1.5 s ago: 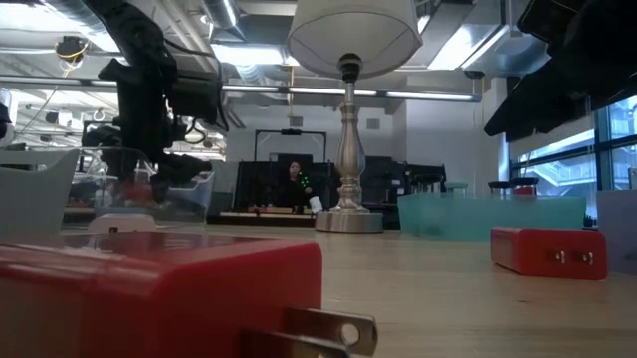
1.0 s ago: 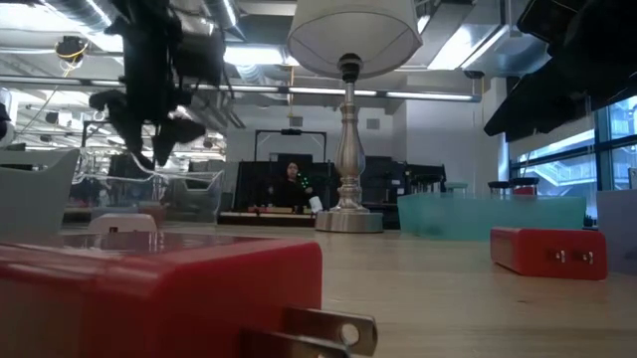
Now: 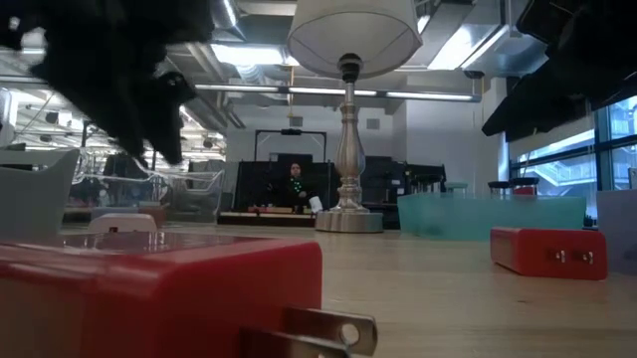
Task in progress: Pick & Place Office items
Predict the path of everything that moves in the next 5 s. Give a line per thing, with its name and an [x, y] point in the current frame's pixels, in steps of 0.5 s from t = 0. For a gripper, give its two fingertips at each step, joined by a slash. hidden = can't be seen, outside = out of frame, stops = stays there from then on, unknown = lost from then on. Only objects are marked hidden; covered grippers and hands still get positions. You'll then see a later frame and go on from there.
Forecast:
robot's left gripper: [178, 165]/[145, 160] [177, 199]/[126, 210] [225, 173]/[185, 189] [234, 167]/[202, 177] [201, 178]/[146, 183] [158, 205]/[77, 211] [171, 229]/[75, 243] [180, 234]/[94, 247] [168, 235]/[114, 242] [175, 234]/[96, 244] [175, 234]/[100, 237]
robot's right gripper: [507, 106]/[483, 132] [501, 108]/[481, 132] [502, 108]/[482, 133] [540, 106]/[500, 140] stops

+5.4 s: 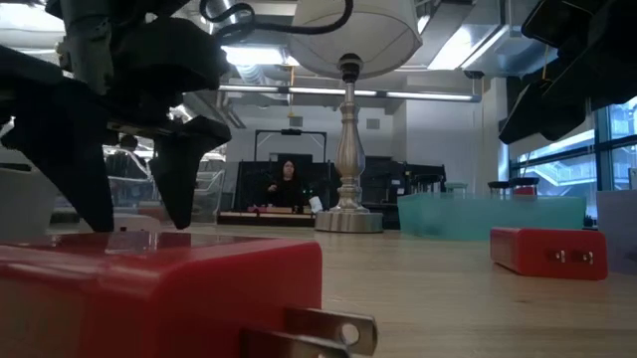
pink USB charger: [121, 227] [110, 227] [102, 226] [136, 222] [207, 128] [163, 113] [132, 148] [122, 178] [131, 179] [142, 193] [160, 213]
robot's left gripper: [181, 228]/[109, 235] [170, 229]/[88, 242] [144, 238]/[47, 251] [142, 237]/[87, 247] [250, 104]/[254, 117] [169, 103]/[177, 113] [133, 158]/[148, 163] [130, 178]/[145, 182] [141, 174]/[156, 179] [140, 173]/[157, 178] [181, 133]/[197, 131]

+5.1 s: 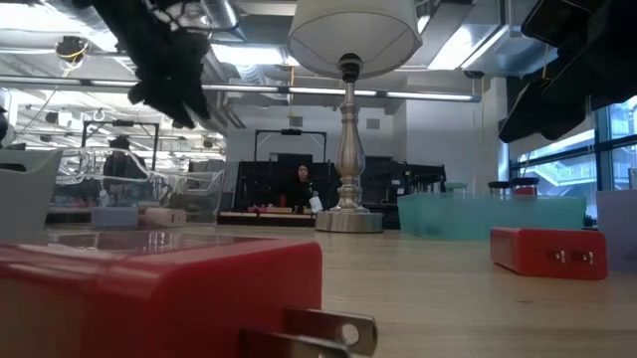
teal rectangular item: hidden hidden hidden hidden hidden hidden [84, 190] [48, 95] hidden hidden hidden
robot's left gripper: [194, 128]/[208, 120] [233, 124]/[239, 81] [214, 199]/[224, 158] [191, 212]/[193, 185] [94, 251]/[84, 252] [105, 258]/[95, 270] [130, 229]/[123, 230] [145, 68]/[147, 62] outside outside outside

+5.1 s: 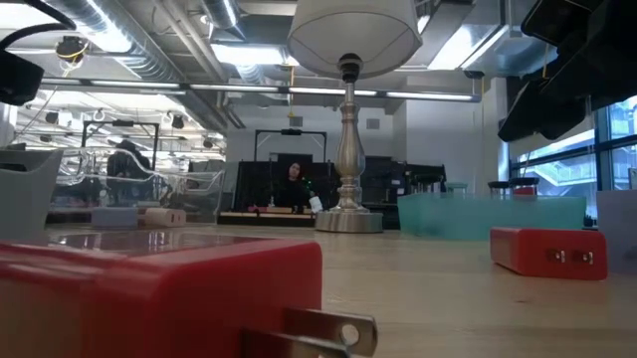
pale rectangular item: hidden hidden hidden hidden hidden hidden hidden hidden hidden [243, 114] [108, 56]
robot's left gripper: outside [2, 136]/[28, 112] outside [314, 107]/[327, 71] [314, 165]/[329, 147] [286, 225]/[287, 230] [271, 243]/[271, 274] [288, 206]/[294, 231] [253, 259]/[266, 284] [249, 243]/[256, 251] [112, 33]/[111, 6]

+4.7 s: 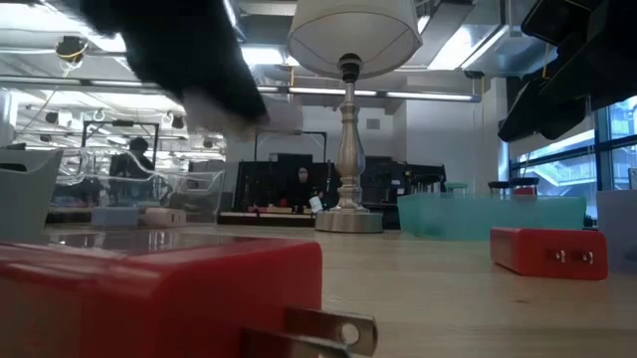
red USB charger: [154, 308] [154, 308] [154, 308] [154, 308] [154, 308] [154, 308] [154, 308] [154, 308] [154, 308] [160, 307] [189, 301]
pale rectangular item: [243, 114] [18, 18] hidden hidden hidden hidden hidden hidden hidden hidden hidden
robot's left gripper: [249, 133]/[257, 123] outside outside outside outside outside outside [265, 47]/outside [238, 101]/outside [225, 262]/outside [218, 278]/[84, 347]

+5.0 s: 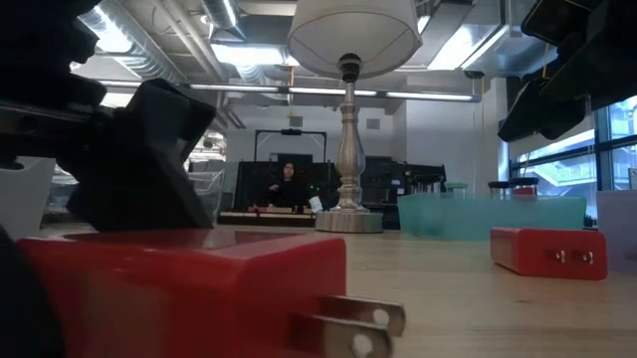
red USB charger: [189, 301] [309, 14] [246, 22] [165, 120] [141, 148] [117, 176] [86, 204] [72, 216] stops
robot's left gripper: [218, 278]/[84, 347] [288, 42]/[301, 14] [228, 33]/[247, 23] [151, 116]/[170, 123] [104, 161]/[122, 173] [92, 173]/[110, 186] [102, 166]/[119, 179] [197, 114]/[215, 112] [251, 39]/[261, 15] [251, 61]/[261, 35] [253, 83]/[262, 61]
robot's right gripper: [542, 100]/[500, 137] [542, 100]/[500, 137] [542, 100]/[500, 137] [542, 100]/[500, 137] [542, 100]/[500, 137] [542, 100]/[500, 137] [542, 100]/[500, 137] [542, 100]/[500, 137] [534, 98]/[497, 136] [509, 46]/[494, 116] [478, 37]/[473, 107]

